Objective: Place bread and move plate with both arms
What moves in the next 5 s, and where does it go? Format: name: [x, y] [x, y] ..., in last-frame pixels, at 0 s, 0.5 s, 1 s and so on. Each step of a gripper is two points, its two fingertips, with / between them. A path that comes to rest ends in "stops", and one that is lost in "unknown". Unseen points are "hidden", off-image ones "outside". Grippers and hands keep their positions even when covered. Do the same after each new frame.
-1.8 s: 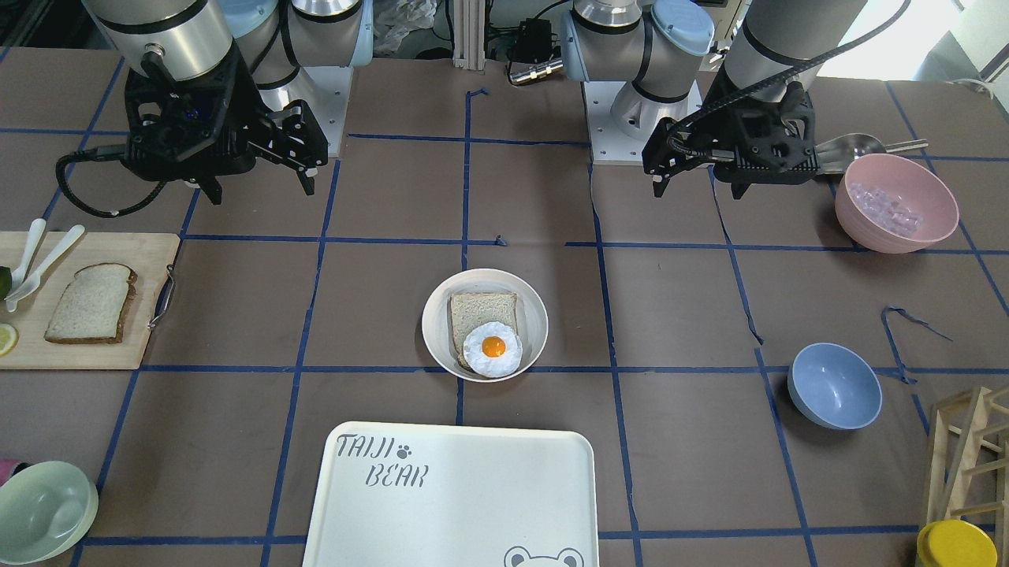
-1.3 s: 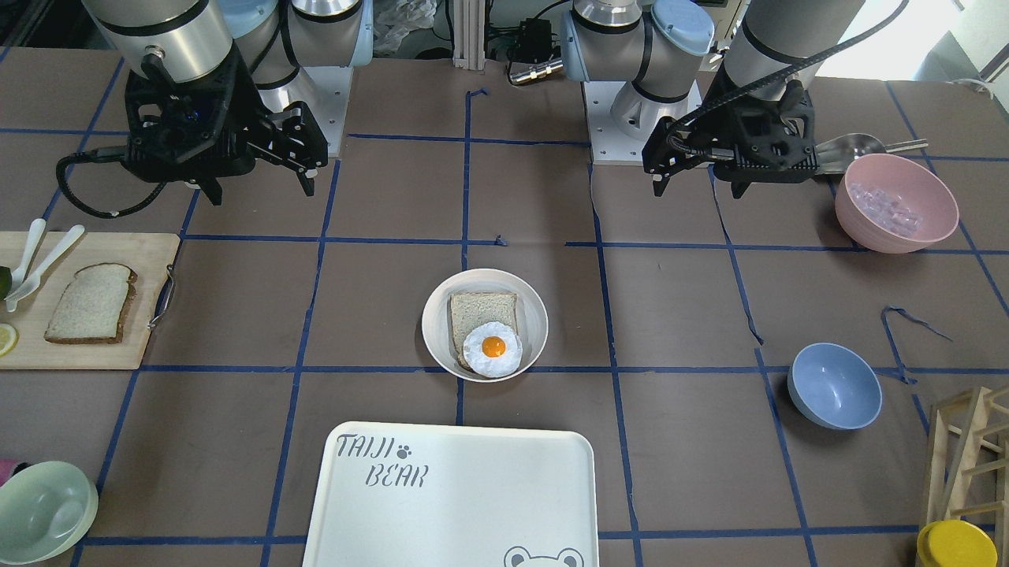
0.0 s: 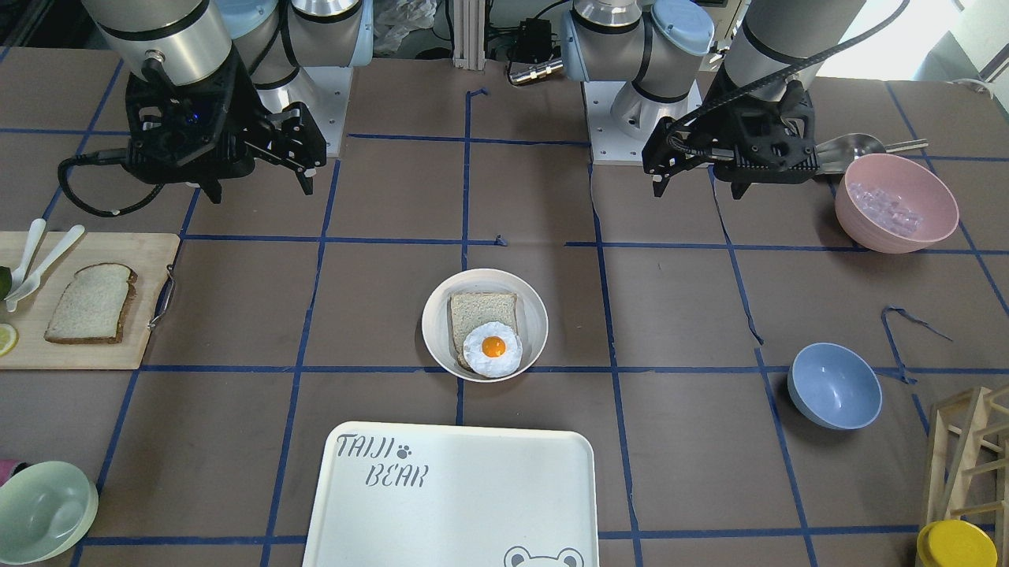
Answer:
bread slice with brown crust: [91, 302] [91, 302] [91, 302] [91, 302] [91, 302] [91, 302] [91, 302] [88, 301] [81, 298] [75, 295] [160, 298]
robot's right gripper: [306, 188]/[223, 196] [308, 189]/[225, 197] [292, 195]/[209, 201] [181, 239]/[101, 231] [137, 294]/[65, 288] [138, 313]/[73, 312] [139, 311]/[79, 311] [126, 308]/[85, 308] [102, 305]/[93, 305] [77, 295]/[69, 295] [104, 271]/[96, 270]

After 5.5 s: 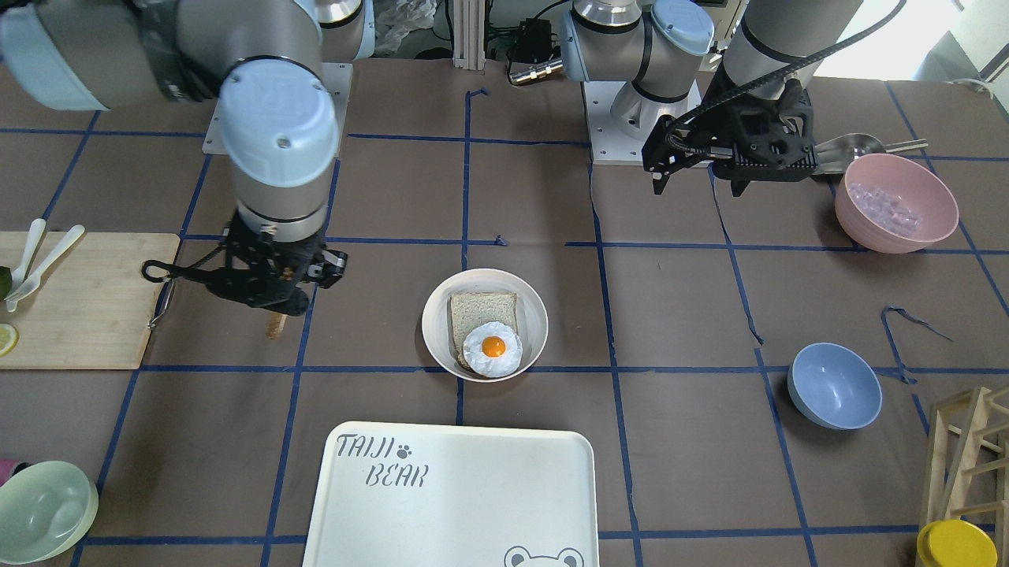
bread slice with brown crust: [282, 304] [422, 298] [465, 325] [465, 336] [469, 338] [474, 339] [481, 332] stops
robot's left gripper: [731, 194]/[660, 191] [731, 194]/[660, 191] [733, 194]/[662, 191] [734, 194]/[663, 191] [735, 194]/[665, 192] [736, 193]/[665, 192] [736, 194]/[665, 192] [738, 195]/[667, 194] [749, 205]/[678, 208] [695, 250]/[630, 254] [636, 287]/[575, 289]
robot's right gripper: [290, 278]/[283, 276] [430, 273]/[424, 271] [462, 303]/[456, 302] [462, 318]/[457, 317] [465, 317]/[458, 316] [493, 317]/[441, 305] [503, 313]/[442, 301] [412, 301]/[341, 298] [330, 241]/[248, 250] [321, 192]/[235, 203] [318, 188]/[232, 198]

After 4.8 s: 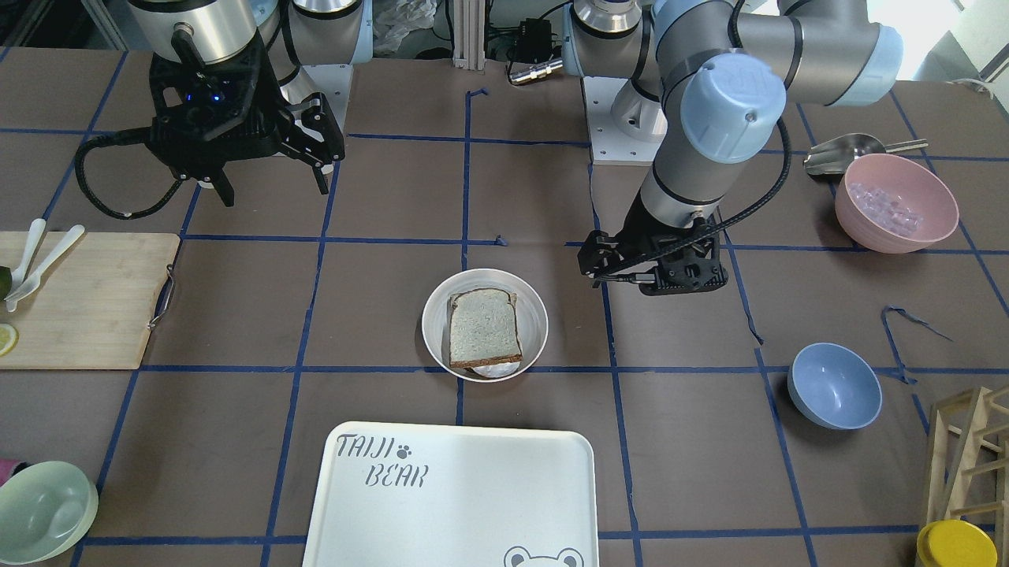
bread slice with brown crust: [484, 329] [484, 329] [484, 329] [485, 329] [486, 330] [487, 331] [485, 334] [479, 345] [470, 373] [463, 423] [456, 456]
white round plate: [484, 324] [484, 324] [484, 324] [485, 325] [486, 325] [488, 326] [486, 331] [482, 340] [475, 368] [469, 418] [462, 451]
pale square bread slice: [482, 324] [482, 324] [482, 324] [483, 325] [485, 325] [487, 326] [485, 331] [481, 339] [474, 366] [468, 417] [462, 449]
fried egg: [492, 350] [492, 350] [492, 350] [493, 350] [494, 350] [496, 351] [495, 357] [491, 367] [485, 398] [479, 452] [473, 485]
robot's left gripper: [662, 277]/[599, 280] [610, 303]/[553, 302] [589, 321]/[535, 316] [576, 330]/[538, 326] [563, 331]/[536, 328] [557, 333]/[534, 330] [547, 335]/[544, 334] [546, 339]/[543, 339] [545, 354]/[543, 354] [541, 413]/[538, 412] [530, 462]/[527, 462]
robot's right gripper: [321, 189]/[235, 200] [317, 185]/[232, 195] [314, 182]/[229, 191] [313, 181]/[228, 189] [311, 182]/[226, 190] [303, 185]/[218, 192] [290, 185]/[205, 190] [290, 181]/[204, 187] [294, 180]/[209, 187] [301, 174]/[217, 181] [307, 174]/[224, 183]

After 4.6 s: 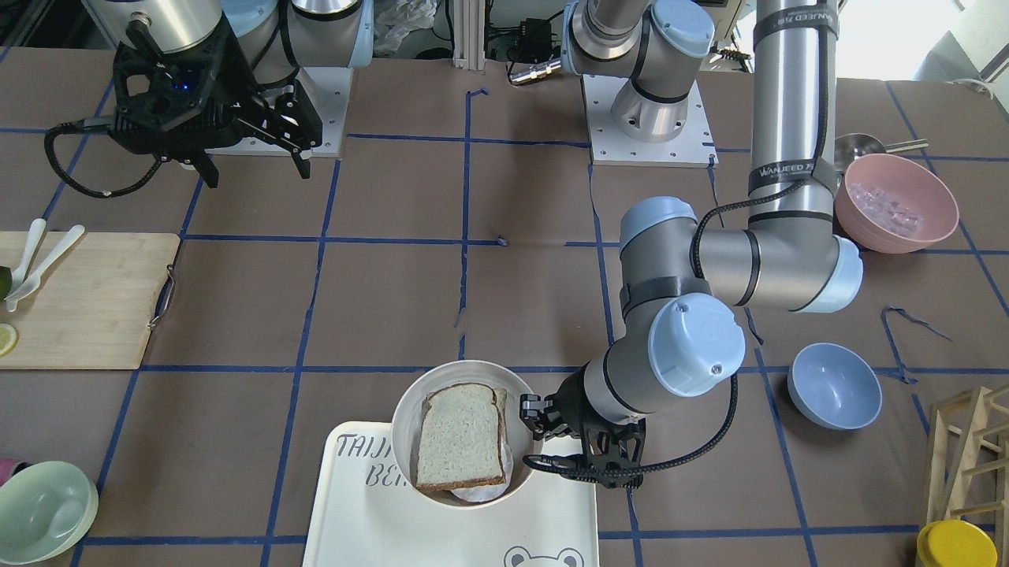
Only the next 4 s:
bread slice with brown crust: [460, 438] [454, 464] [447, 490] [440, 516] stops
white round plate: [467, 433] [460, 459] [453, 484] [447, 509] stops
pale square bread slice: [467, 432] [460, 456] [453, 481] [447, 506] stops
fried egg: [478, 468] [472, 493] [465, 518] [459, 542] stops
robot's left gripper: [538, 432]/[535, 431] [527, 471]/[524, 470] [522, 496]/[519, 495] [520, 515]/[516, 514] [549, 508]/[499, 499] [616, 452]/[546, 443] [691, 327]/[614, 320] [706, 239]/[631, 233] [741, 206]/[668, 202]

